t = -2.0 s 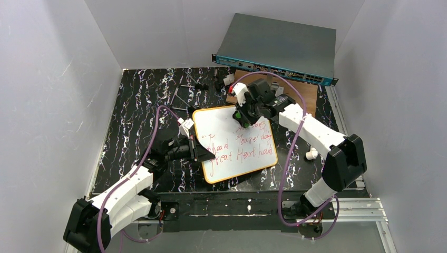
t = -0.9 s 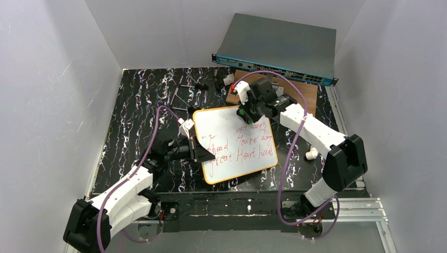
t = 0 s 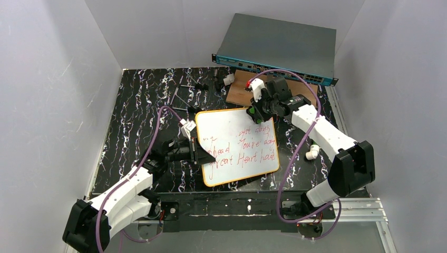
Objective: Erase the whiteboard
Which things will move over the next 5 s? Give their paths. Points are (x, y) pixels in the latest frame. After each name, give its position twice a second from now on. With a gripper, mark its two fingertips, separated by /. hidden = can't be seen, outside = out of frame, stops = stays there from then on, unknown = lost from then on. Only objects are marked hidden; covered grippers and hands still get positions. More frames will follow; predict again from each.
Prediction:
green and black eraser: (255, 115) (256, 115) (258, 115) (259, 115) (261, 114) (264, 113) (262, 116) (258, 120) (251, 127) (260, 123) (258, 123)
robot's right gripper: (256, 116)/(256, 115) (250, 120)/(250, 119) (251, 122)/(252, 122) (259, 116)/(259, 116) (249, 125)/(249, 125) (264, 115)/(264, 115) (253, 125)/(253, 125) (261, 121)/(261, 121) (253, 127)/(253, 127) (258, 125)/(258, 125) (258, 125)/(258, 125)

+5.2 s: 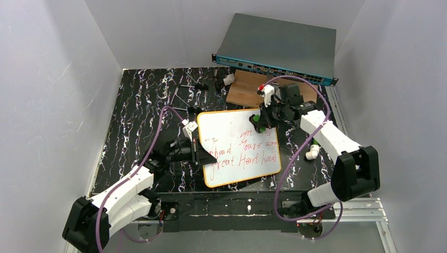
green and black eraser: (258, 123) (220, 128) (217, 130) (240, 123) (244, 120) (249, 120) (256, 120) (257, 122) (259, 123) (263, 122) (268, 121)
robot's right gripper: (259, 124)/(259, 124) (253, 118)/(254, 118) (211, 129)/(212, 129) (233, 126)/(233, 126) (261, 118)/(261, 117) (231, 123)/(231, 123) (243, 122)/(244, 122) (267, 119)/(267, 119) (264, 122)/(264, 122) stops

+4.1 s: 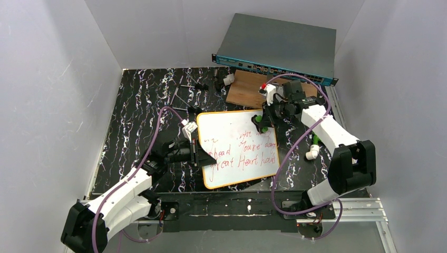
green and black eraser: (260, 124) (265, 122) (270, 120) (272, 118) (270, 119) (271, 125) (272, 125) (273, 126) stops
robot's right gripper: (261, 125)/(261, 124) (265, 123)/(265, 123) (269, 122)/(270, 122) (267, 122)/(267, 122) (275, 117)/(275, 117) (268, 126)/(268, 126) (275, 122)/(275, 122) (273, 122)/(273, 122) (276, 124)/(276, 124) (268, 114)/(268, 114) (274, 125)/(274, 125)

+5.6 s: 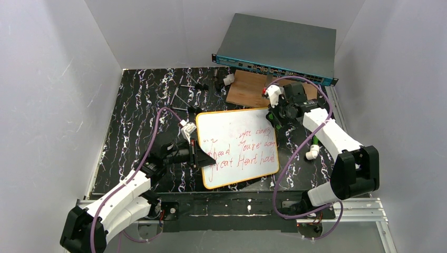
green and black eraser: (275, 120) (275, 121) (269, 124) (252, 124) (234, 134) (225, 139) (225, 143) (220, 148) (218, 147) (217, 151) (211, 150)
robot's right gripper: (276, 121)/(276, 121) (277, 130)/(277, 130) (273, 114)/(273, 114) (245, 131)/(245, 131) (242, 126)/(242, 126) (226, 146)/(226, 146) (222, 139)/(222, 139) (221, 133)/(221, 132) (218, 143)/(217, 143) (220, 132)/(220, 132) (222, 144)/(222, 144)

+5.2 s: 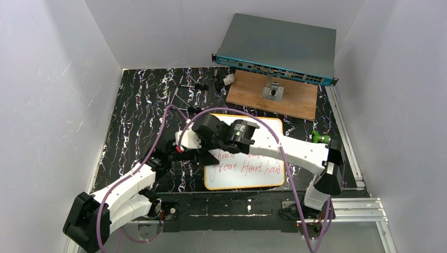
yellow-framed whiteboard: (244, 152) (244, 152) (243, 152) (241, 149) (241, 150) (237, 145) (238, 146) stops
green and black eraser: (207, 145) (222, 138) (225, 149) (237, 128) (240, 142) (238, 129) (241, 131) (244, 133) (246, 135) (246, 137) (245, 139)
robot's right gripper: (211, 135)/(211, 135) (227, 132)/(227, 131) (224, 147)/(224, 147) (238, 125)/(238, 125) (244, 141)/(244, 141) (237, 131)/(237, 130) (245, 138)/(245, 137) (237, 133)/(237, 133) (246, 128)/(246, 128) (241, 140)/(241, 140) (244, 126)/(244, 126)

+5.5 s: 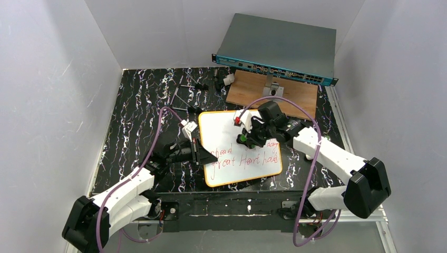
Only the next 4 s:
green and black eraser: (245, 140) (243, 133) (245, 134) (249, 131) (253, 129) (255, 127) (255, 128) (260, 135) (258, 130)
robot's right gripper: (248, 140)/(248, 140) (247, 124)/(247, 124) (254, 134)/(254, 133) (247, 132)/(247, 132) (258, 133)/(258, 133) (257, 140)/(257, 140) (261, 128)/(261, 128) (263, 139)/(263, 139) (258, 126)/(258, 126)

